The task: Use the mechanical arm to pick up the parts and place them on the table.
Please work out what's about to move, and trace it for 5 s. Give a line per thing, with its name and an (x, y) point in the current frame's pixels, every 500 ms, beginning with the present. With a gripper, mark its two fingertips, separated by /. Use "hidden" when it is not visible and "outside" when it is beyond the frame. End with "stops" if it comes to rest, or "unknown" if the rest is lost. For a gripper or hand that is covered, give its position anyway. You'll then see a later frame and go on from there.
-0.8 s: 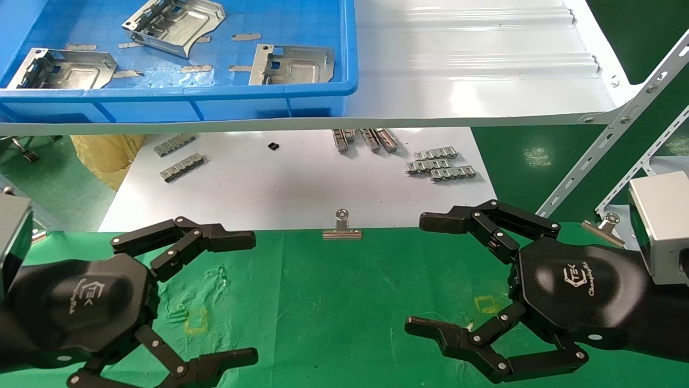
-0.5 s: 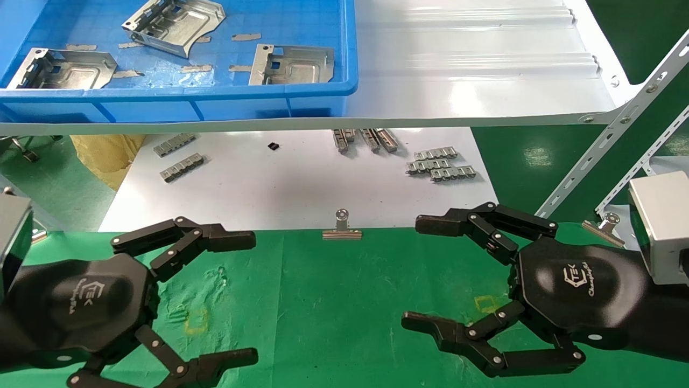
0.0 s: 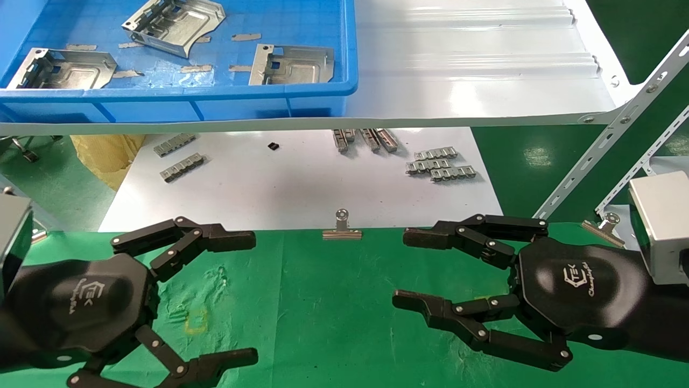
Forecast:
silver metal bracket: (175, 24) (175, 24) (175, 24) (175, 24) (175, 24) (171, 23) (198, 79) (225, 135) (252, 192) (233, 235) (213, 279)
robot's left gripper: (254, 341)/(252, 245) (256, 279)/(249, 185) (243, 6)/outside outside outside (151, 1)/outside outside outside (232, 128)/(230, 119) (206, 272)/(206, 264) (188, 289)/(189, 281)
robot's right gripper: (403, 306)/(409, 231) (396, 280)/(399, 250) (396, 268)/(397, 261) (396, 267)/(396, 262) (396, 274)/(398, 256) (400, 296)/(405, 238) (409, 318)/(416, 224) (413, 324)/(420, 220) stops

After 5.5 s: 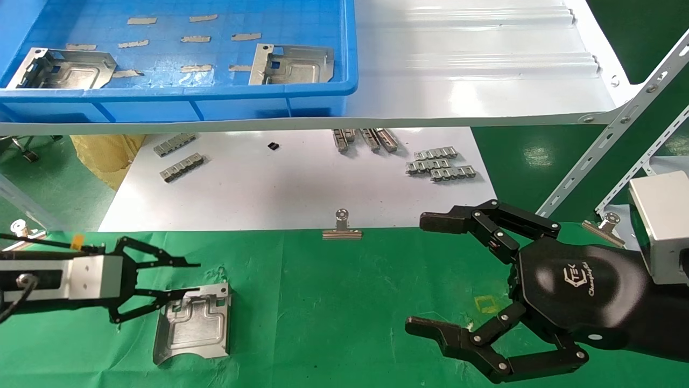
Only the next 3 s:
robot's left gripper: (199, 283)/(199, 272) (216, 251)/(209, 225) (217, 258)/(206, 215) (228, 266)/(215, 210) (238, 278)/(228, 213) (247, 306)/(241, 226) (255, 347)/(253, 248)

